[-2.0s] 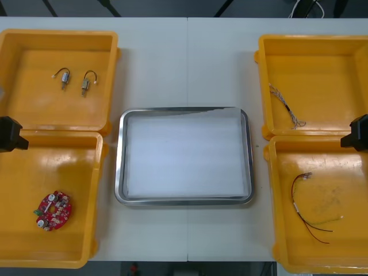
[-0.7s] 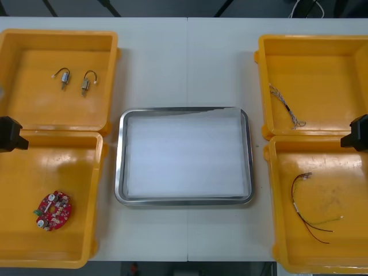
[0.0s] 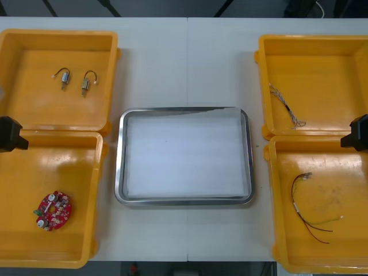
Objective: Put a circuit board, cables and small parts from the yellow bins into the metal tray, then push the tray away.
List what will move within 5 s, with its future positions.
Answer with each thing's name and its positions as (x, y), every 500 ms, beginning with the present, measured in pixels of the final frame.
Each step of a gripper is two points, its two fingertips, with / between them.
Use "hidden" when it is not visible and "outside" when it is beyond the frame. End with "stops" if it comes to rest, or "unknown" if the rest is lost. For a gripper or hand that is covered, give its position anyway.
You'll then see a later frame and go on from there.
left gripper: (28, 145)/(26, 147) (28, 145)/(26, 147) (28, 145)/(26, 147) (28, 145)/(26, 147) (28, 148)/(27, 150) (29, 153)/(28, 156) (30, 160)/(29, 164) (30, 169)/(29, 172) (36, 174)/(35, 178) (49, 182)/(48, 186) (58, 186)/(57, 191)
right gripper: (342, 141)/(342, 145) (342, 141)/(342, 145) (342, 141)/(342, 145) (342, 141)/(342, 145) (339, 157)/(339, 162) (334, 184)/(335, 189) (320, 202)/(324, 210) (300, 205)/(308, 216) (295, 206)/(303, 218) (295, 209)/(302, 218) (299, 212)/(303, 217)

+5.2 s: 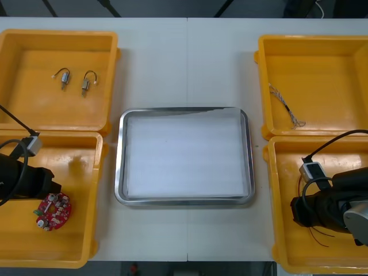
red round circuit board: (53, 211) (53, 211) (54, 212) (55, 212) (55, 213) (39, 199) (23, 186) (14, 171) (40, 156) (82, 160) (124, 163)
red, black and yellow cable: (311, 211) (328, 214) (331, 196) (332, 173) (332, 150) (332, 148) (332, 147) stops
left gripper: (61, 187)/(59, 192) (63, 192)/(59, 199) (63, 194)/(58, 201) (62, 196)/(58, 202) (60, 197)/(57, 202) (46, 183)/(42, 188) (31, 168)/(26, 174) (24, 152)/(19, 158) (51, 138)/(46, 143) (89, 143)/(85, 148) (127, 148)/(123, 154)
right gripper: (301, 213)/(304, 217) (321, 212)/(323, 217) (326, 194)/(328, 199) (327, 172)/(329, 176) (328, 150)/(330, 154) (328, 148)/(330, 152) (328, 146)/(330, 151) stops

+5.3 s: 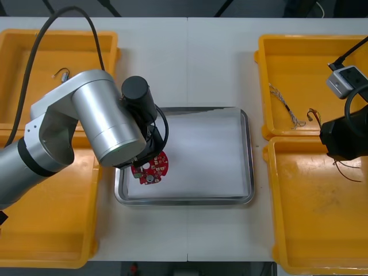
red round circuit board: (149, 166) (151, 172) stops
red, black and yellow cable: (332, 145) (332, 145) (332, 145) (332, 145) (329, 148) (307, 154) (263, 162) (232, 168) (221, 172) (212, 175) (212, 174)
left gripper: (149, 151)/(147, 157) (152, 158)/(148, 163) (152, 158)/(147, 165) (152, 145)/(135, 156) (131, 119)/(107, 131) (98, 91)/(73, 101) (76, 72)/(51, 79) (60, 59)/(38, 65) (54, 55)/(35, 62) (53, 56)/(38, 62) (69, 70)/(56, 74)
right gripper: (328, 145)/(331, 150) (328, 145)/(331, 150) (328, 145)/(331, 150) (328, 145)/(331, 150) (325, 147)/(327, 152) (303, 155)/(305, 160) (262, 167)/(263, 172) (233, 176)/(233, 181) (222, 179)/(222, 185) (213, 181)/(214, 189) (222, 169)/(228, 183)

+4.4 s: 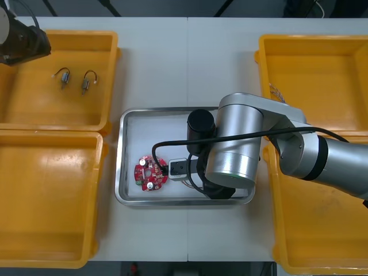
small silver motor with wire: (64, 78) (64, 78) (64, 78) (64, 78) (64, 78) (65, 78) hidden (60, 75) (43, 73) (49, 73) (63, 76)
left gripper: (49, 53)/(33, 59) (68, 69)/(54, 73) (73, 76)/(60, 78) (73, 76)/(59, 79) (72, 79)/(60, 79) (71, 78)/(62, 78) (70, 78)/(63, 78) (67, 76)/(60, 75) (49, 73)/(43, 72) (55, 73)/(48, 74) (68, 76)/(61, 78)
right gripper: (213, 182)/(213, 187) (219, 173)/(223, 187) (239, 148)/(248, 162) (271, 114)/(273, 131) (293, 92)/(292, 113) (296, 88)/(296, 108) (301, 86)/(299, 103) (292, 97)/(292, 111) (287, 102)/(285, 114) (288, 105)/(285, 111) (289, 105)/(287, 109)

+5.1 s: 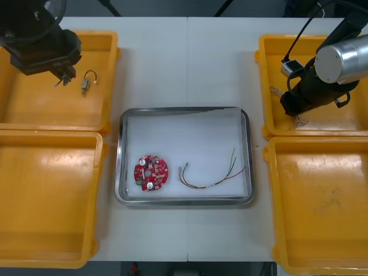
twisted grey-white cable: (288, 106) (302, 100) (312, 95) (313, 92) (313, 92) (313, 92) (312, 92) (300, 92) (255, 105) (215, 124) (207, 128)
small silver motor with wire: (64, 77) (100, 99) (130, 117) (140, 122) (144, 129) (147, 135) stops
left gripper: (70, 76)/(63, 79) (106, 98)/(100, 101) (134, 116)/(128, 120) (144, 121)/(138, 125) (148, 126)/(140, 131) (152, 130)/(143, 137) (146, 121)/(131, 131) (112, 85)/(89, 99) (69, 61)/(44, 71) (60, 52)/(37, 56) (67, 62)/(49, 65)
right gripper: (290, 105)/(287, 109) (305, 96)/(304, 100) (316, 89)/(316, 93) (318, 87)/(317, 91) (318, 87)/(317, 91) (318, 87)/(317, 91) (317, 87)/(316, 91) (305, 86)/(304, 90) (261, 99)/(260, 103) (218, 119)/(218, 123) (212, 123)/(211, 127)

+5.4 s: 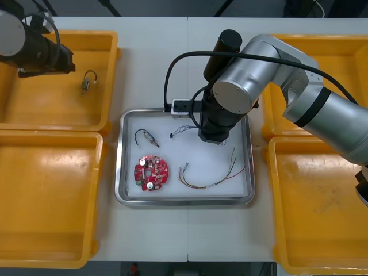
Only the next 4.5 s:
small silver motor with wire: (87, 82) (87, 82) (87, 82) (87, 82) hidden hidden (67, 66) (68, 67) (102, 79) (130, 97)
left gripper: (74, 70)/(59, 72) (82, 75)/(69, 78) (89, 82)/(77, 84) (93, 85)/(80, 85) (90, 85)/(82, 84) (88, 82)/(81, 81) (69, 70)/(62, 67) (70, 71)/(63, 69) (104, 81)/(97, 82) (133, 97)/(126, 100)
right gripper: (206, 126)/(206, 130) (209, 124)/(209, 139) (224, 110)/(227, 125) (258, 105)/(260, 121) (298, 105)/(296, 122) (331, 122)/(329, 132) (337, 137)/(338, 142) stops

